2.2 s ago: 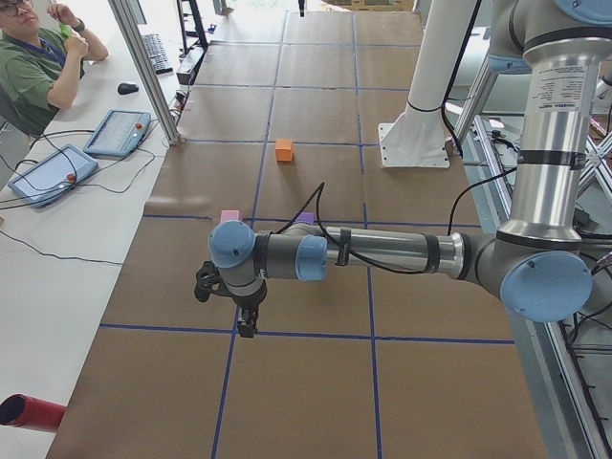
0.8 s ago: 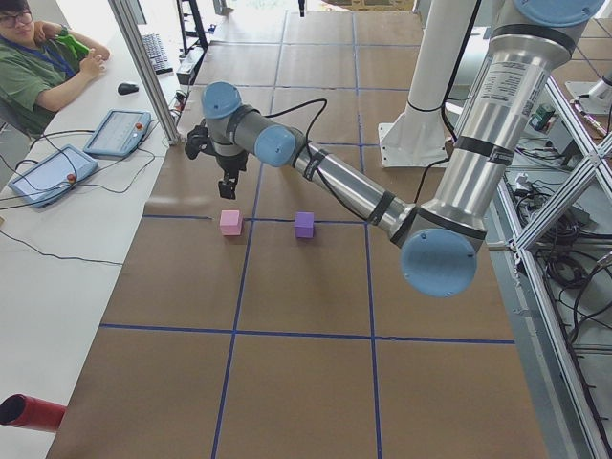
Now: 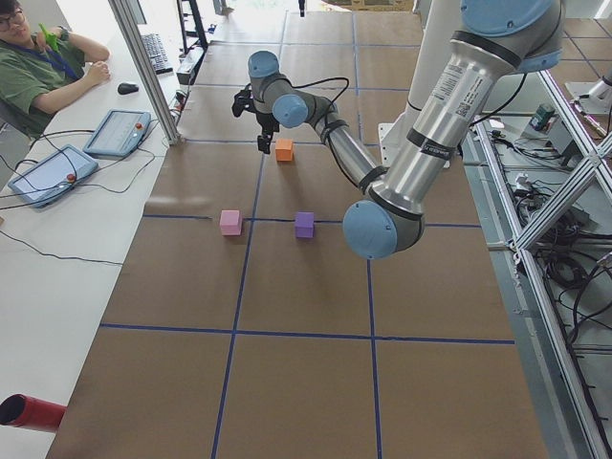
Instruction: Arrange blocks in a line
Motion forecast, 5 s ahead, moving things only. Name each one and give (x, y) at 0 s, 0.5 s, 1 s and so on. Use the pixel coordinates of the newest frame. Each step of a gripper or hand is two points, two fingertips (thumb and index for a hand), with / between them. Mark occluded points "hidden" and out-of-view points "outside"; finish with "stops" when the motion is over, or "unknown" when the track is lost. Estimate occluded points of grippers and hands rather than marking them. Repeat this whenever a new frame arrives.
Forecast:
orange block: (284, 150) (284, 150) (284, 150) (284, 150) (284, 150) (284, 150) (283, 148) (282, 146) (279, 154) (275, 163) (264, 187)
green-tipped handheld tool: (52, 44) (59, 59) (67, 74) (73, 85) stops
left gripper: (263, 153)/(266, 150) (270, 151)/(273, 147) (278, 149)/(279, 143) (283, 148)/(284, 142) (283, 151)/(284, 145) (282, 154)/(284, 146) (282, 153)/(283, 145) (281, 151)/(282, 143) (277, 159)/(279, 150) (273, 169)/(276, 159) (260, 192)/(266, 183)
hand on the left: (98, 63)/(105, 63) (89, 64)/(97, 65) (81, 65)/(88, 66) (76, 67)/(83, 69) (73, 71)/(80, 72) (68, 73)/(74, 74) (71, 76)/(79, 77) (76, 78)/(85, 79) stops
hand on the right: (42, 38)/(38, 44) (54, 56)/(50, 62) (66, 74)/(62, 81) (75, 88)/(70, 94) (76, 88)/(72, 94) (78, 87)/(74, 94) (80, 87)/(77, 93) stops

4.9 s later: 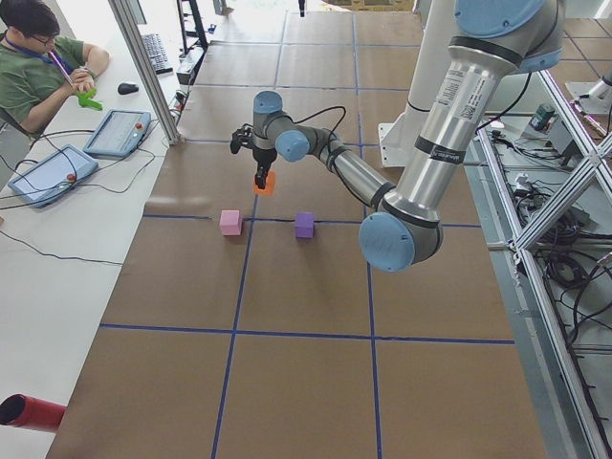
orange block: (264, 184) (264, 197) (264, 209) (265, 217) (267, 220) (268, 222) stops
left gripper: (260, 188)/(266, 180) (259, 202)/(265, 193) (259, 215)/(264, 206) (259, 223)/(265, 213) (261, 226)/(267, 216) (263, 229)/(268, 219) (265, 227)/(270, 217) (267, 225)/(272, 214) (267, 225)/(272, 215) (260, 222)/(265, 213) (253, 218)/(257, 211)

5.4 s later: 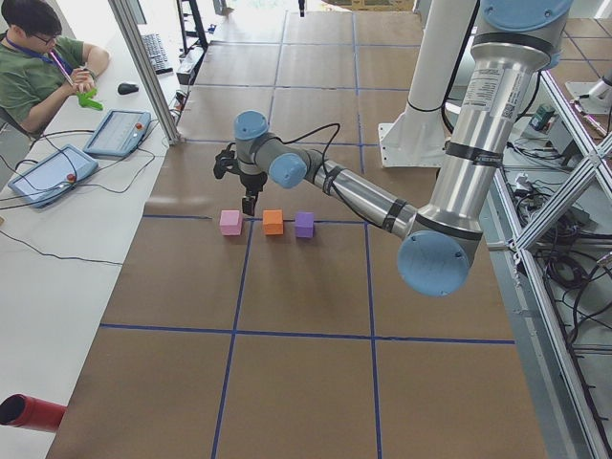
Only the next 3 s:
left gripper: (248, 215)/(251, 209) (242, 270)/(246, 264) (236, 326)/(240, 318) (242, 350)/(246, 343) (258, 351)/(261, 343) (264, 351)/(266, 343) (264, 351)/(266, 343)

